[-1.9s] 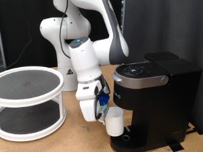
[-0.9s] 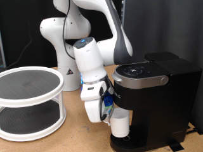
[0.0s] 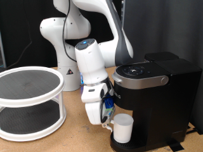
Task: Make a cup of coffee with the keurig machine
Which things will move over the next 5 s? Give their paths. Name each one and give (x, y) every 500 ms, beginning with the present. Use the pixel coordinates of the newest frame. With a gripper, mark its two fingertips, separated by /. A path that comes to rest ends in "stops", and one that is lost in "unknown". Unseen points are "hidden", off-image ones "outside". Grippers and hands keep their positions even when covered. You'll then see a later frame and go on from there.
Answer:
gripper: (108, 120)/(109, 118) (106, 125)/(110, 115) (104, 121)/(109, 108) (96, 111)/(100, 98) (95, 106)/(97, 93) (97, 89)/(99, 78) (102, 69)/(105, 59) (102, 46)/(106, 38) (97, 36)/(100, 28) (100, 36)/(103, 28) (120, 32)/(120, 25)

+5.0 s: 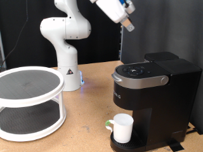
gripper: (120, 32)/(120, 25) (136, 31)/(134, 25) (141, 41)/(138, 32) (145, 44)/(141, 35) (146, 47)/(142, 38) (143, 54)/(140, 44) (139, 61)/(137, 53) (136, 67)/(136, 66) (137, 67)/(137, 67) (136, 69)/(136, 69) (136, 70)/(136, 69)

